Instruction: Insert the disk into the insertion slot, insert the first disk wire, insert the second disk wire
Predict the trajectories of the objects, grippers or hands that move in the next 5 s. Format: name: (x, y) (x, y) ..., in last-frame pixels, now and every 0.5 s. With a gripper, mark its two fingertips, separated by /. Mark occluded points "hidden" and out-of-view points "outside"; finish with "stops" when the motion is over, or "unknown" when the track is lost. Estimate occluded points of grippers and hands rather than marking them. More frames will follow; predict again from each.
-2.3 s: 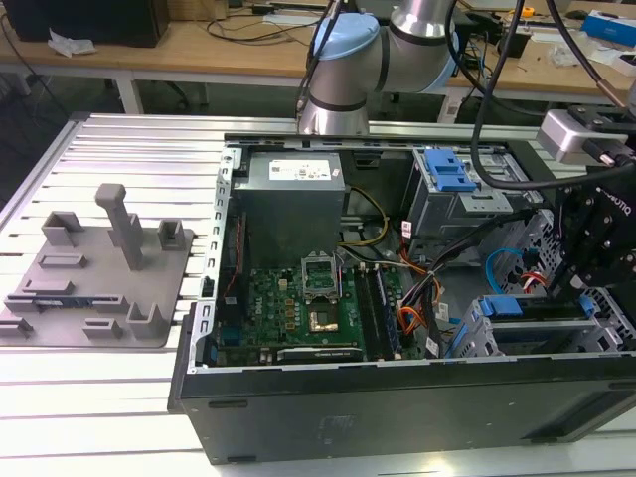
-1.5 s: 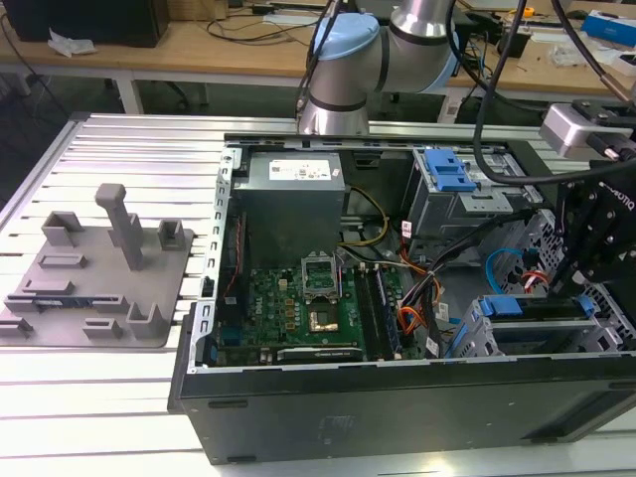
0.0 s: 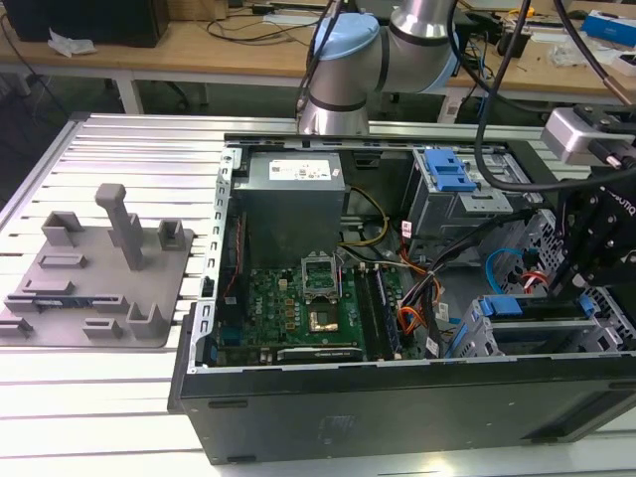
gripper: (558, 286)/(561, 291) (558, 287)/(561, 292) (557, 287)/(560, 292) (557, 288)/(560, 293) (556, 288)/(559, 293) (556, 289)/(559, 295) (555, 290)/(558, 295) (553, 288)/(559, 298) (556, 261)/(576, 291) (562, 245)/(584, 272) (563, 245)/(585, 273)

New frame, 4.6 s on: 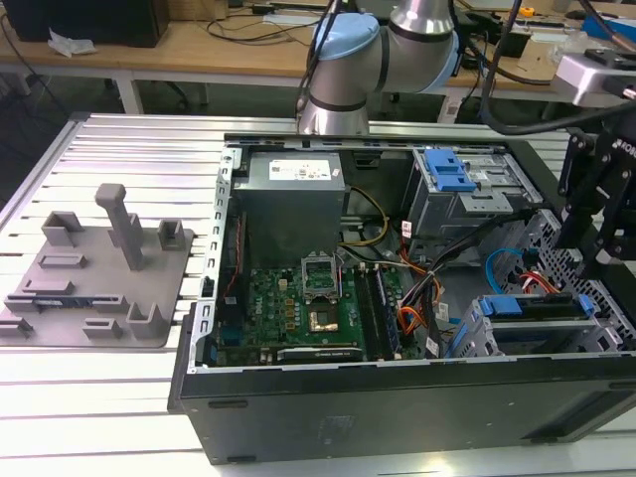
gripper: (563, 245)/(585, 272) (563, 245)/(585, 273) (562, 245)/(585, 272) (562, 245)/(584, 272) (561, 245)/(583, 272) (559, 244)/(583, 269) (550, 241)/(574, 264) (536, 244)/(558, 266) (534, 250)/(554, 268) (524, 249)/(538, 261) (523, 250)/(537, 262)

